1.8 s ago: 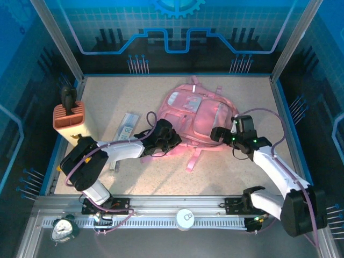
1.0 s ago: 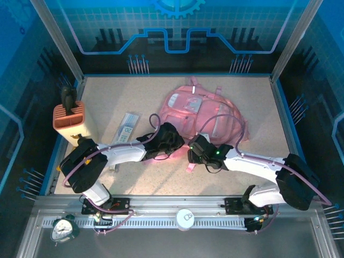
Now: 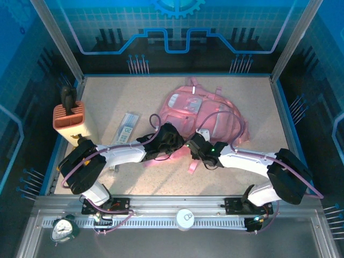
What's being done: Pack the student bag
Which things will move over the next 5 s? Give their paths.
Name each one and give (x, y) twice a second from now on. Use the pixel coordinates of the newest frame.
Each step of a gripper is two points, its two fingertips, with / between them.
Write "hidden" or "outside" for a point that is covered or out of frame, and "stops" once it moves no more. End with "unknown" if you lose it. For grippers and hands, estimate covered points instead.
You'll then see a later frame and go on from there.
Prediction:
pink backpack: (202, 117) (201, 117) (194, 117) (193, 117) (194, 115) (199, 113) (199, 113) (199, 113) (199, 113) stops
robot's left gripper: (183, 142)/(183, 142) (182, 141)/(182, 141) (171, 137)/(171, 137) (169, 136)/(169, 136) (169, 133)/(170, 133) (167, 115)/(171, 113) (168, 137)/(175, 131) (181, 142)/(187, 137) (184, 135)/(184, 135) (174, 125)/(174, 125) (163, 121)/(168, 117)
robot's right gripper: (196, 148)/(202, 148) (201, 150)/(202, 150) (215, 153)/(215, 153) (207, 154)/(212, 154) (214, 150)/(214, 150) (202, 152)/(203, 152) (195, 152)/(195, 152) (195, 152)/(195, 152) (195, 152)/(196, 152) (199, 152)/(200, 152) (186, 151)/(187, 151)

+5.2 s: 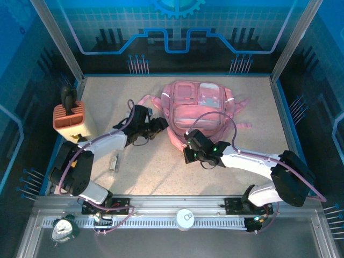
pink backpack: (196, 112) (195, 113) (194, 113) (193, 114) (194, 113) (194, 112) (195, 111) (195, 111) (192, 112) (187, 112) (186, 113)
robot's left gripper: (161, 131)/(168, 125) (176, 142)/(180, 138) (177, 138)/(177, 138) (168, 133)/(168, 133) (162, 121)/(163, 120) (160, 135)/(168, 129) (172, 144)/(179, 136) (175, 143)/(177, 140) (170, 138)/(170, 138) (157, 133)/(157, 133) (153, 134)/(155, 133)
robot's right gripper: (186, 153)/(186, 153) (186, 153)/(186, 153) (189, 152)/(189, 152) (201, 151)/(202, 151) (192, 151)/(192, 151) (189, 150)/(189, 150) (189, 151)/(189, 151) (188, 151)/(188, 151) (191, 149)/(191, 149) (205, 145)/(205, 145) (209, 143)/(210, 143)

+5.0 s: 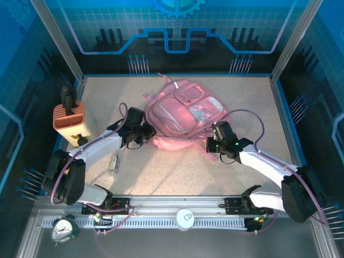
robot's left gripper: (153, 134)/(155, 133) (159, 137)/(166, 133) (180, 135)/(187, 132) (188, 139)/(194, 137) (187, 147)/(187, 147) (186, 148)/(186, 148) (184, 147)/(184, 147) (174, 133)/(177, 133) (192, 137)/(198, 138) (188, 136)/(195, 137) (182, 138)/(189, 138)
robot's right gripper: (209, 143)/(210, 143) (210, 129)/(222, 131) (205, 121)/(214, 126) (204, 121)/(213, 128) (206, 122)/(212, 127) (208, 123)/(210, 124) (209, 121)/(209, 121) (210, 126)/(210, 126) (209, 123)/(209, 123) (207, 125)/(209, 129) (202, 130)/(206, 138)

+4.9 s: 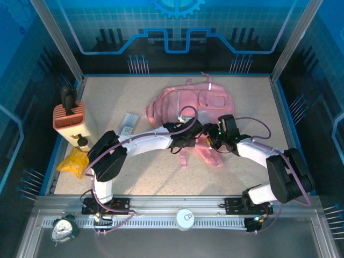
robot's left gripper: (183, 138)/(189, 139) (182, 137)/(191, 138) (189, 134)/(198, 135) (190, 133)/(198, 135) (192, 131)/(196, 133) (194, 131)/(195, 131) (192, 132)/(193, 132) (193, 132)/(193, 132) (183, 130)/(183, 130) (185, 134)/(185, 134) (192, 138)/(192, 138)
robot's right gripper: (202, 130)/(206, 138) (204, 133)/(204, 133) (204, 129)/(204, 129) (204, 128)/(204, 128) (204, 128)/(204, 128) (204, 127)/(204, 127) (203, 127)/(204, 128) (204, 128)/(204, 128) (208, 127)/(208, 127) (217, 118)/(217, 118) (211, 118)/(216, 125)

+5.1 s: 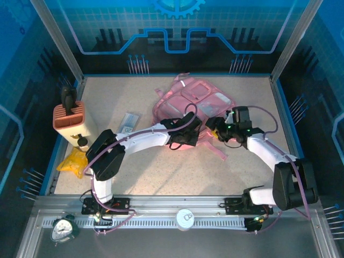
pink backpack: (193, 111) (193, 111) (193, 111) (193, 111) (191, 115) (189, 119) (189, 120) (189, 120) (190, 118) (192, 116) (193, 115)
robot's left gripper: (191, 138)/(192, 138) (191, 139)/(191, 139) (187, 142)/(190, 143) (184, 140)/(185, 140) (171, 134)/(172, 134) (194, 144)/(194, 144) (195, 144)/(195, 144) (195, 144)/(195, 144) (190, 144)/(190, 144) (172, 138)/(172, 138) (187, 140)/(187, 140)
robot's right gripper: (206, 124)/(211, 131) (199, 127)/(203, 132) (201, 130)/(201, 130) (203, 128)/(203, 128) (211, 122)/(211, 122) (216, 107)/(221, 113) (205, 132)/(210, 139) (200, 135)/(204, 140) (204, 136)/(204, 137) (213, 126)/(213, 126) (213, 124)/(217, 130)

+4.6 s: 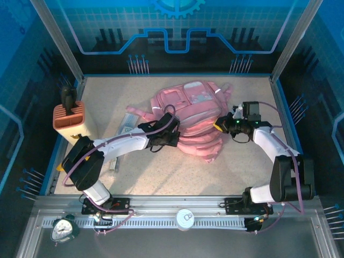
pale blue flat pencil case: (124, 131) (124, 131) (124, 131) (124, 131) (124, 131) (124, 131) (124, 131) (126, 132) (137, 136) (136, 135) (132, 133)
robot's left gripper: (174, 138)/(174, 138) (187, 140)/(188, 140) (188, 140)/(188, 140) (172, 129)/(172, 129) (168, 119)/(169, 119) (151, 125)/(161, 125) (123, 140)/(137, 136) (127, 142)/(139, 137) (147, 144)/(158, 139) (135, 135)/(148, 129) (128, 140)/(142, 134)
robot's right gripper: (214, 124)/(215, 124) (209, 129)/(214, 135) (200, 135)/(203, 140) (203, 136)/(203, 136) (195, 135)/(196, 136) (196, 127)/(206, 132) (189, 141)/(202, 142) stops

